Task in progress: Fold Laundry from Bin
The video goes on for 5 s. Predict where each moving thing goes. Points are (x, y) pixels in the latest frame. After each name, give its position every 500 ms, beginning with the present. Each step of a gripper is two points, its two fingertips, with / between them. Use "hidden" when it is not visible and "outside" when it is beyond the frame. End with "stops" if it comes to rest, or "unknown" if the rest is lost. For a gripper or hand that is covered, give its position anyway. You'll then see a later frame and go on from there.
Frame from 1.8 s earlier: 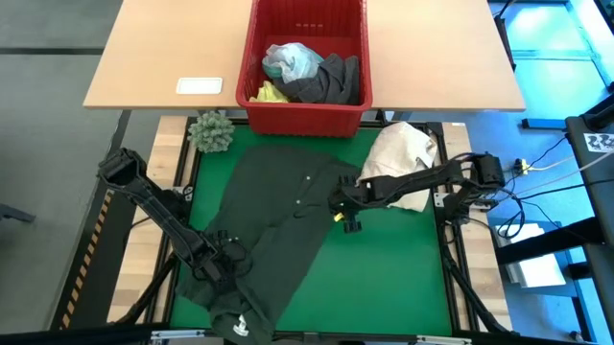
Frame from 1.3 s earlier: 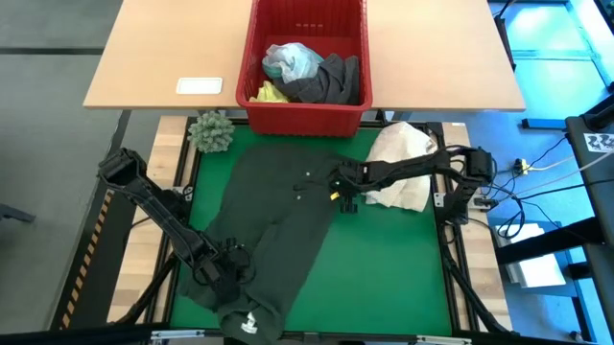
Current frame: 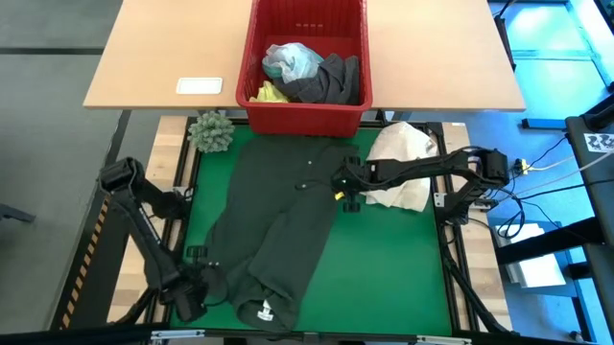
dark green shirt: (272, 226) (272, 226) (272, 226) (273, 226) (274, 226) (274, 226) (278, 226) (282, 226) (286, 225) (290, 224) (293, 223)
robot's left gripper: (204, 280)/(203, 285) (204, 281)/(202, 291) (198, 277)/(197, 293) (201, 273)/(199, 289) (203, 273)/(202, 280) (197, 267)/(197, 267) (212, 259)/(212, 259) (242, 262)/(242, 263) (263, 284)/(263, 284) (268, 283)/(266, 288) (266, 280)/(261, 292)
robot's right gripper: (339, 186)/(339, 185) (335, 186)/(335, 185) (334, 187)/(334, 186) (329, 187)/(329, 187) (295, 178)/(295, 178) (271, 181)/(271, 180) (260, 185)/(260, 184) (264, 212)/(260, 202) (284, 219)/(277, 207) (308, 211)/(302, 198) (313, 208)/(309, 194)

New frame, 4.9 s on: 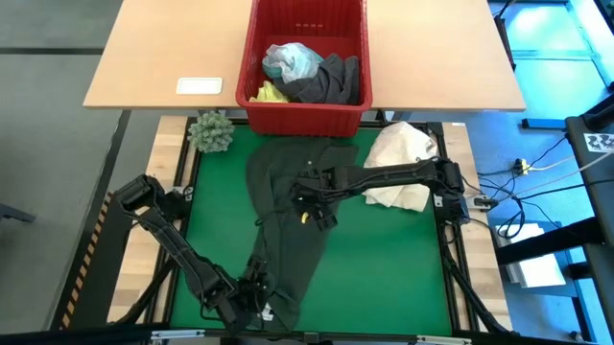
robot's left gripper: (269, 285)/(264, 297) (253, 265)/(253, 277) (250, 240)/(251, 251) (253, 207)/(254, 218) (253, 198)/(253, 209) (250, 195)/(248, 205) (255, 189)/(254, 196) (260, 181)/(260, 181) (283, 175)/(283, 175) (292, 181)/(292, 182) (301, 176)/(299, 182)
robot's right gripper: (311, 209)/(306, 195) (319, 208)/(316, 197) (327, 212)/(325, 205) (322, 221)/(321, 213) (322, 228)/(320, 220) (320, 227)/(319, 219) (319, 227)/(318, 219) (323, 227)/(322, 219) (329, 219)/(329, 211) (330, 218)/(330, 210) (334, 216)/(333, 208)

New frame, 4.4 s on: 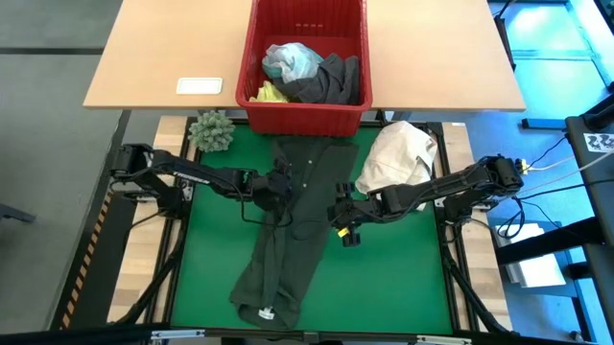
robot's left gripper: (291, 179)/(291, 179) (298, 179)/(296, 182) (302, 174)/(297, 182) (292, 172)/(288, 182) (278, 231)/(275, 241) (268, 258)/(265, 268) (288, 266)/(284, 276) (276, 279)/(273, 289) (268, 289)/(265, 300) (256, 303)/(252, 314) (253, 307)/(249, 317)
robot's right gripper: (330, 218)/(330, 210) (333, 216)/(332, 208) (335, 216)/(335, 208) (333, 215)/(332, 208) (312, 205)/(312, 197) (305, 204)/(305, 196) (304, 203)/(304, 196) (297, 195)/(297, 188) (285, 193)/(285, 186) (279, 188)/(279, 181) (290, 168)/(292, 161)

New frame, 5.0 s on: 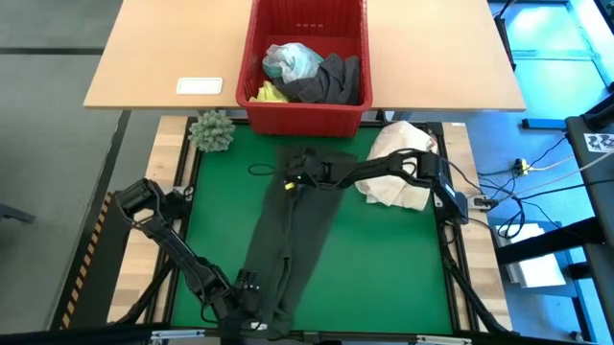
robot's left gripper: (253, 307)/(249, 317) (252, 307)/(248, 318) (252, 306)/(249, 317) (252, 306)/(249, 317) (252, 306)/(249, 317) (254, 295)/(251, 306) (254, 290)/(251, 301) (251, 289)/(248, 300) (244, 289)/(241, 300) (238, 287)/(236, 298) (227, 285)/(225, 296)
robot's right gripper: (290, 168)/(292, 161) (306, 168)/(308, 161) (293, 171)/(295, 164) (310, 172)/(311, 165) (315, 168)/(317, 161) (310, 169)/(312, 162) (310, 203)/(310, 195) (316, 223)/(316, 215) (307, 256)/(305, 247) (313, 290)/(309, 282) (315, 300)/(310, 292)

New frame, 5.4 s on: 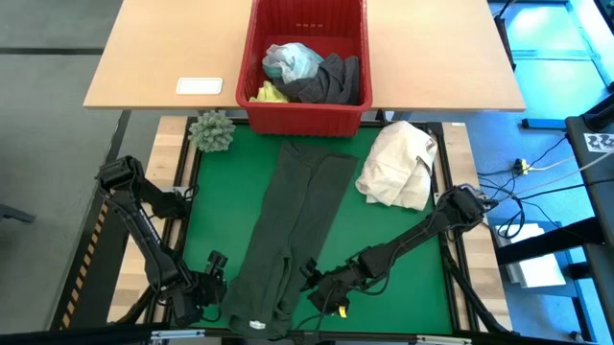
robot's left gripper: (226, 284)/(221, 294) (231, 294)/(225, 304) (224, 297)/(215, 310) (234, 290)/(223, 301) (244, 295)/(234, 304) (246, 293)/(245, 295) (249, 296)/(248, 297) (260, 290)/(260, 290) stops
robot's right gripper: (307, 298)/(301, 292) (300, 302)/(290, 290) (301, 300)/(289, 288) (298, 295)/(286, 282) (293, 295)/(284, 286) (289, 293)/(285, 289) (294, 270)/(294, 270) (304, 260)/(304, 259) (327, 281)/(320, 271) (321, 300)/(313, 291) (312, 306)/(304, 297)

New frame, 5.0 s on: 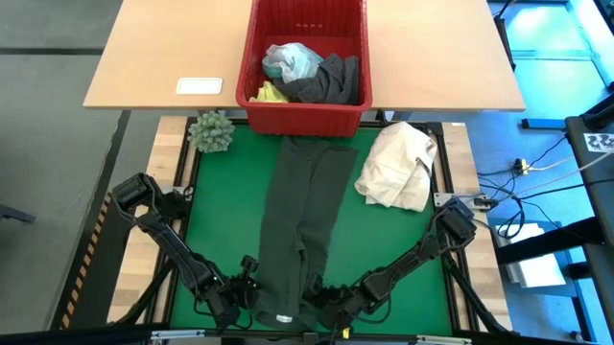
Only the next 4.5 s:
dark green shirt: (300, 231) (300, 232) (301, 234) (302, 236) (303, 238) (304, 221) (304, 211) (304, 204) stops
robot's left gripper: (260, 291)/(260, 291) (262, 290)/(262, 290) (267, 297)/(267, 297) (264, 326)/(264, 326) (280, 289)/(280, 289) (283, 241)/(283, 241) (283, 186)/(283, 186) (281, 177)/(281, 177) (282, 164)/(283, 169) (274, 149)/(276, 159)
robot's right gripper: (312, 306)/(304, 297) (310, 304)/(310, 303) (313, 298)/(313, 297) (321, 318)/(321, 318) (321, 288)/(321, 288) (328, 234)/(328, 234) (327, 184)/(327, 184) (334, 182)/(335, 181) (337, 182)/(339, 179) (341, 178)/(344, 173)

